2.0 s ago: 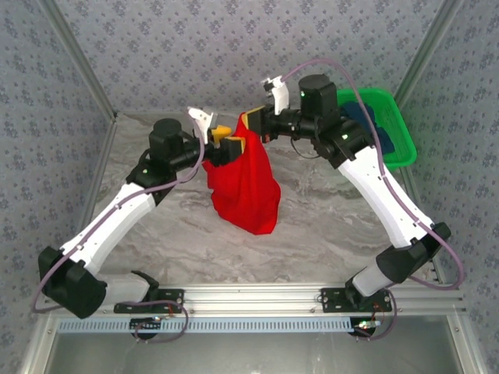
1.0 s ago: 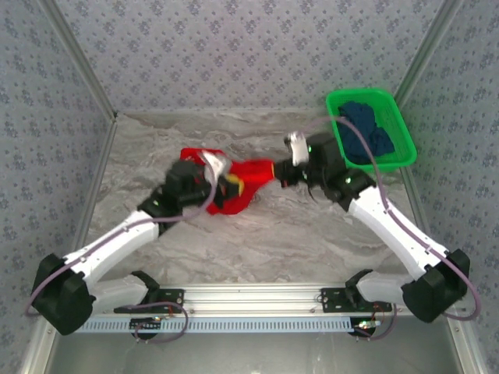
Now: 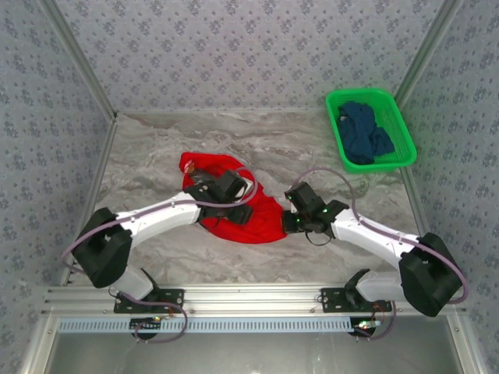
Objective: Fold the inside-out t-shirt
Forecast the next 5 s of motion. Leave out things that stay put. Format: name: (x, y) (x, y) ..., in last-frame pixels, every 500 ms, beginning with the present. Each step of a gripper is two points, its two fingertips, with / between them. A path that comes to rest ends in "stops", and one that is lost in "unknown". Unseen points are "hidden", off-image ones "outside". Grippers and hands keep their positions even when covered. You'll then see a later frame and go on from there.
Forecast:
red t-shirt: (232, 199) (235, 195) (238, 196) (228, 211) (230, 213) (231, 213) (233, 215) (234, 216) (236, 200) (239, 175) (242, 149)
robot's left gripper: (233, 206)/(247, 213) (224, 159)/(224, 159) (224, 161)/(224, 161) (189, 217)/(205, 216) (215, 217)/(233, 225) (217, 221)/(217, 221) (193, 212)/(193, 212) (197, 218)/(197, 218) (197, 218)/(197, 218) (194, 172)/(194, 172) (185, 92)/(185, 92)
robot's right gripper: (285, 223)/(285, 223) (293, 210)/(293, 210) (300, 204)/(300, 203) (249, 264)/(252, 259) (269, 205)/(281, 203) (263, 212)/(271, 212) (286, 210)/(286, 210) (260, 216)/(271, 211) (246, 226)/(253, 220) (265, 160)/(266, 160) (303, 89)/(304, 89)

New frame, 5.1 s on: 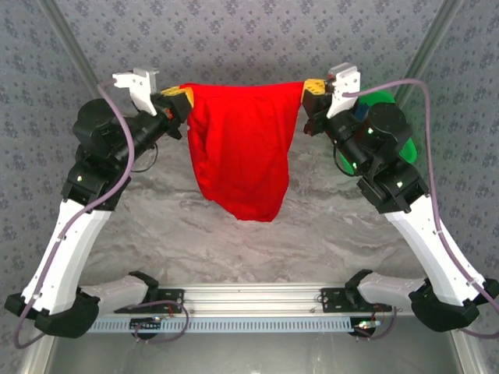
red t-shirt: (242, 144) (216, 139) (189, 134) (223, 169) (233, 179) (231, 178) (231, 177) (231, 178) (235, 181) stops
robot's left gripper: (188, 89)/(188, 89) (80, 17)/(80, 17) (186, 77)/(186, 77) (286, 177)/(286, 177) (299, 167)/(299, 167) (291, 159)/(291, 159) (251, 165)/(268, 171) (262, 192)/(274, 201) (269, 188)/(269, 188) (270, 194)/(279, 202) (272, 207)/(272, 208)
robot's right gripper: (308, 83)/(308, 83) (236, 56)/(236, 56) (276, 73)/(277, 73) (322, 176)/(332, 177) (287, 202)/(302, 201) (290, 192)/(290, 192) (295, 192)/(295, 192) (296, 195)/(297, 195) (305, 202)/(305, 202) (307, 206)/(307, 206) (307, 207)/(308, 207)

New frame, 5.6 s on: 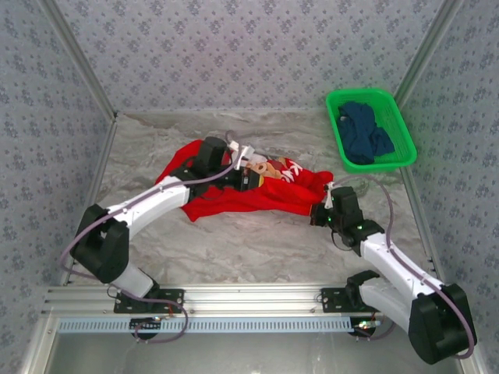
robot's left gripper: (263, 181)/(263, 181) (261, 183)/(261, 183) (260, 185)/(260, 185) (251, 182)/(251, 182) (239, 177)/(252, 181) (261, 199)/(269, 205) (271, 198)/(271, 198) (268, 179)/(268, 179) (266, 180)/(266, 180) (254, 179)/(254, 179) (237, 174)/(237, 174)
robot's right gripper: (313, 209)/(313, 209) (285, 207)/(295, 202) (264, 203)/(272, 198) (274, 191)/(274, 191) (278, 184)/(278, 184) (278, 182)/(279, 182) (287, 183)/(287, 183) (292, 184)/(301, 182) (277, 196)/(285, 192) (279, 185)/(280, 184) (279, 188)/(279, 188)

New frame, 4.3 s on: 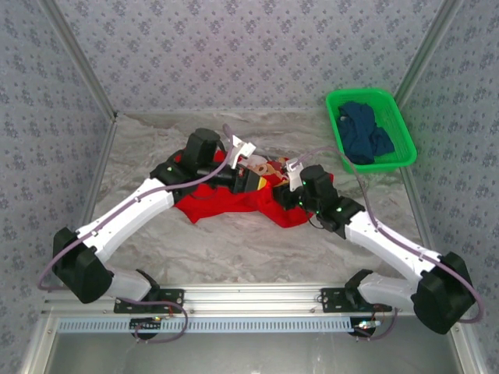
robot's left gripper: (265, 183)/(265, 183) (238, 174)/(238, 174) (244, 178)/(244, 178) (252, 178)/(252, 178) (251, 178)/(251, 178) (252, 179)/(252, 179) (249, 174)/(249, 174) (232, 169)/(235, 169) (231, 187)/(244, 188) (256, 197)/(262, 196) (255, 188)/(255, 188)
robot's right gripper: (274, 188)/(278, 186) (282, 187)/(282, 187) (288, 181)/(292, 181) (262, 217)/(266, 213) (261, 199)/(266, 196) (261, 193)/(270, 190) (267, 192)/(268, 192) (266, 199)/(266, 199) (265, 196)/(265, 195) (268, 202)/(269, 202) (275, 202)/(276, 202)

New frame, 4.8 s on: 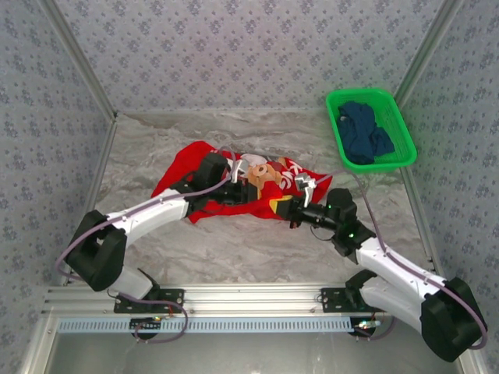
red t-shirt: (236, 182) (237, 182) (239, 184) (238, 184) (237, 183) (237, 184) (236, 186) (235, 187) (236, 187) (235, 187) (242, 204)
robot's left gripper: (260, 195)/(260, 195) (248, 178)/(248, 178) (244, 183)/(244, 183) (244, 182)/(244, 182) (244, 182)/(244, 182) (240, 180)/(240, 180) (234, 182)/(242, 184) (237, 206)/(251, 213) (257, 213)/(263, 216) (262, 204)/(262, 204) (257, 199)/(257, 199)
robot's right gripper: (271, 202)/(271, 202) (273, 211)/(278, 208) (277, 213)/(289, 204) (270, 224)/(280, 211) (262, 218)/(270, 203) (273, 201)/(274, 201) (272, 195)/(272, 194) (270, 190)/(270, 189) (276, 186)/(276, 186) (286, 190)/(287, 189) (286, 194)/(296, 190)

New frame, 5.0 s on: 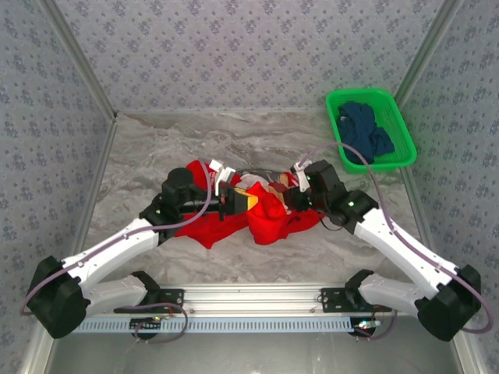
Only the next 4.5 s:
robot's left gripper: (257, 199)/(257, 199) (256, 202)/(256, 202) (255, 203)/(255, 203) (250, 198)/(251, 201) (238, 194)/(247, 204) (254, 199)/(254, 199) (245, 203)/(245, 203) (244, 203)/(244, 203) (228, 216)/(233, 219) (207, 212)/(222, 215)
robot's right gripper: (286, 194)/(296, 190) (261, 210)/(266, 203) (257, 213)/(258, 211) (264, 208)/(265, 208) (254, 194)/(254, 193) (251, 193)/(251, 192) (274, 199)/(284, 200) (264, 194)/(266, 195) (265, 194)/(265, 194) (253, 211)/(253, 211)

